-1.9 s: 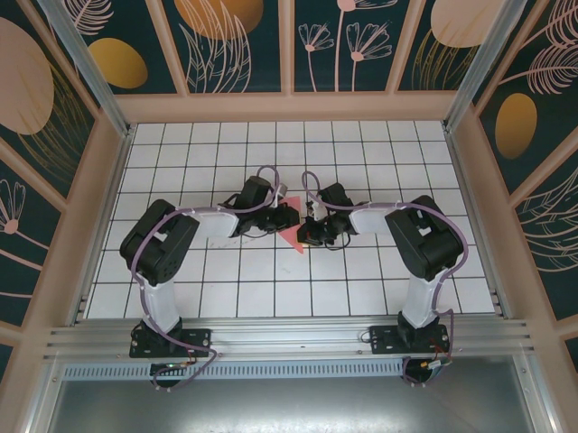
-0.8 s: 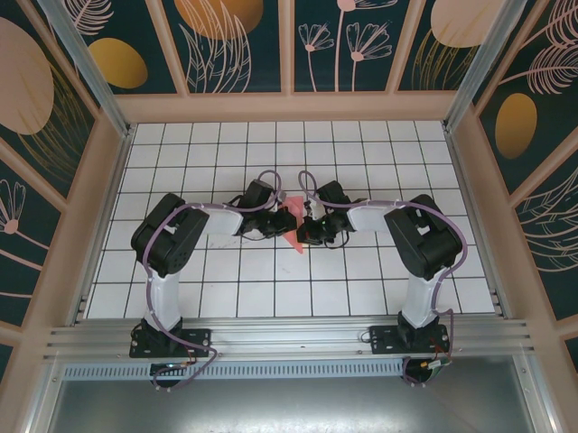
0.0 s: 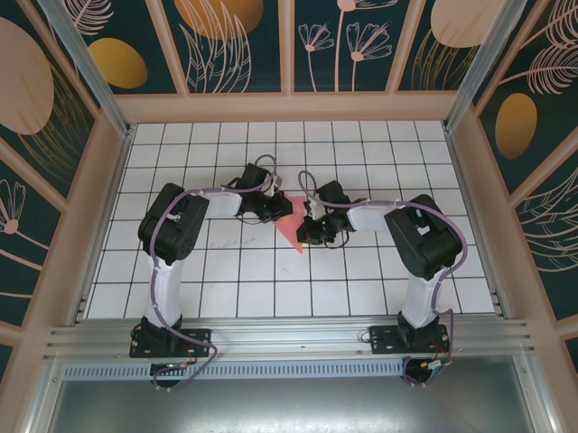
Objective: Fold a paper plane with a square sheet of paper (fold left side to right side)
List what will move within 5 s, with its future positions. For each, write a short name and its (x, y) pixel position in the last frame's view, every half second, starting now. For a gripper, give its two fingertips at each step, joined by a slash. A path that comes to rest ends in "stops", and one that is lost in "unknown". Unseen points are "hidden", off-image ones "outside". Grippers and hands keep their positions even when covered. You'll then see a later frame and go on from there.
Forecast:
pink paper sheet: (290, 217) (290, 217) (290, 217) (290, 217) (291, 217) (291, 217) (293, 216) (293, 217) (293, 217) (295, 186) (301, 170)
robot's left gripper: (292, 211)/(293, 210) (289, 202)/(291, 201) (278, 187)/(280, 185) (247, 179)/(254, 175) (265, 215)/(274, 210) (274, 212)/(283, 206) (279, 206)/(288, 200) (286, 204)/(294, 199) (295, 199)/(296, 198) (296, 170)/(296, 170) (302, 137)/(302, 137)
robot's right gripper: (298, 242)/(298, 242) (298, 240)/(298, 240) (298, 241)/(299, 241) (299, 239)/(303, 239) (304, 216)/(315, 217) (297, 213)/(303, 214) (305, 213)/(305, 213) (305, 213)/(305, 213) (306, 214)/(308, 214) (330, 197)/(345, 202) (320, 199)/(326, 200)

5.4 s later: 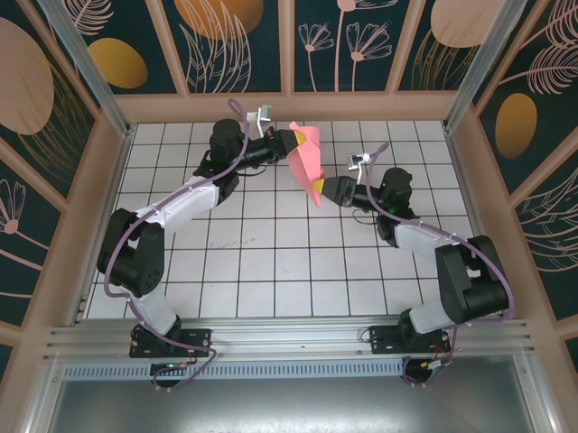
pink paper sheet: (307, 161) (306, 164) (309, 171) (316, 181) (320, 200) (323, 213) (323, 214) (323, 214) (320, 216) (312, 222) (305, 227)
robot's left gripper: (304, 135)/(304, 135) (305, 140)/(305, 140) (288, 150)/(298, 144) (219, 147)/(238, 140) (203, 152)/(223, 144) (214, 157)/(234, 149) (258, 189)/(274, 181) (295, 206)/(307, 197) (308, 198)/(311, 196) (292, 200)/(292, 200) (294, 206)/(294, 206)
robot's right gripper: (314, 186)/(317, 186) (314, 178)/(315, 177) (318, 176)/(319, 175) (321, 181)/(324, 180) (323, 209)/(325, 207) (313, 233)/(322, 223) (311, 213)/(334, 205) (340, 195)/(364, 200) (343, 190)/(367, 194) (326, 203)/(338, 205) (317, 207)/(325, 207)

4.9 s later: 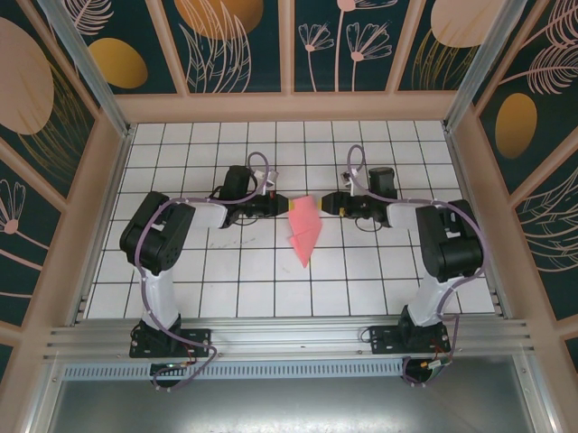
pink paper sheet: (305, 226) (306, 229) (305, 231) (300, 232) (294, 229) (292, 227) (292, 229) (291, 229) (293, 226) (298, 221) (306, 221)
robot's left gripper: (294, 205)/(294, 205) (295, 207)/(295, 207) (293, 212)/(296, 211) (275, 191)/(289, 192) (291, 230)/(307, 238) (292, 246)/(311, 253) (292, 246)/(303, 251) (295, 248)/(299, 250) (298, 242)/(299, 243) (302, 239)/(303, 239) (310, 233)/(311, 232)
robot's right gripper: (318, 206)/(327, 206) (314, 209)/(319, 209) (315, 210)/(315, 210) (312, 206)/(313, 206) (305, 205)/(305, 205) (305, 205)/(306, 206) (305, 208)/(306, 208) (305, 208)/(306, 208) (317, 187)/(327, 191) (331, 207)/(343, 212) (321, 213)/(333, 216)

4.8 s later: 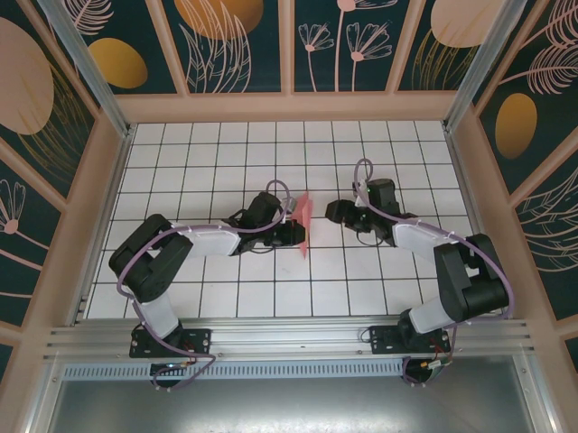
robot's right gripper: (325, 213)/(338, 216) (320, 214)/(332, 217) (320, 215)/(329, 219) (314, 212)/(323, 217) (311, 214)/(319, 218) (311, 214)/(320, 218) (311, 204)/(325, 211) (308, 198)/(322, 206) (305, 198)/(319, 206) stops

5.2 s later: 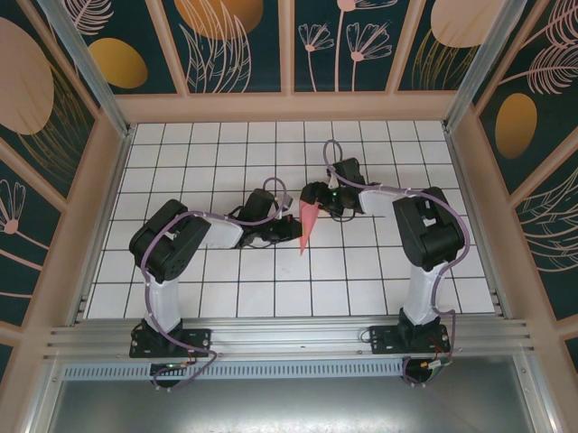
robot's left gripper: (305, 230)/(305, 230) (305, 229)/(305, 229) (304, 229)/(306, 228) (299, 224)/(304, 222) (299, 212)/(305, 209) (300, 210)/(304, 207) (295, 209)/(300, 205) (296, 214)/(302, 210) (302, 210)/(305, 207) stops
robot's right gripper: (302, 199)/(319, 206) (310, 209)/(322, 214) (307, 215)/(318, 219) (306, 215)/(317, 219) (306, 215)/(317, 219) (306, 215)/(317, 220) (306, 215)/(317, 219) (306, 215)/(317, 220) (306, 215)/(317, 220) (306, 214)/(317, 219) (309, 195)/(321, 202)

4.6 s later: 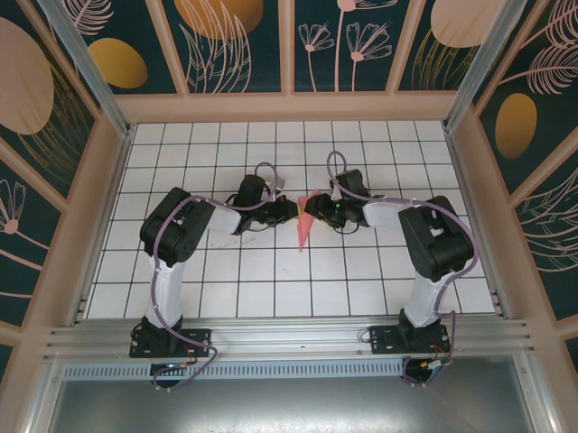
robot's left gripper: (302, 210)/(302, 210) (302, 210)/(302, 210) (302, 210)/(302, 210) (302, 209)/(302, 209) (302, 211)/(302, 211) (302, 211)/(302, 211) (303, 211)/(303, 211) (303, 211)/(303, 211) (304, 211)/(304, 211) (296, 202)/(300, 200) (313, 218)/(316, 217)
robot's right gripper: (306, 211)/(318, 216) (307, 194)/(320, 201) (305, 196)/(318, 204) (304, 197)/(317, 204) (304, 198)/(317, 204) (312, 190)/(319, 193) (308, 201)/(312, 202) (311, 204)/(314, 205) (313, 209)/(315, 209) stops

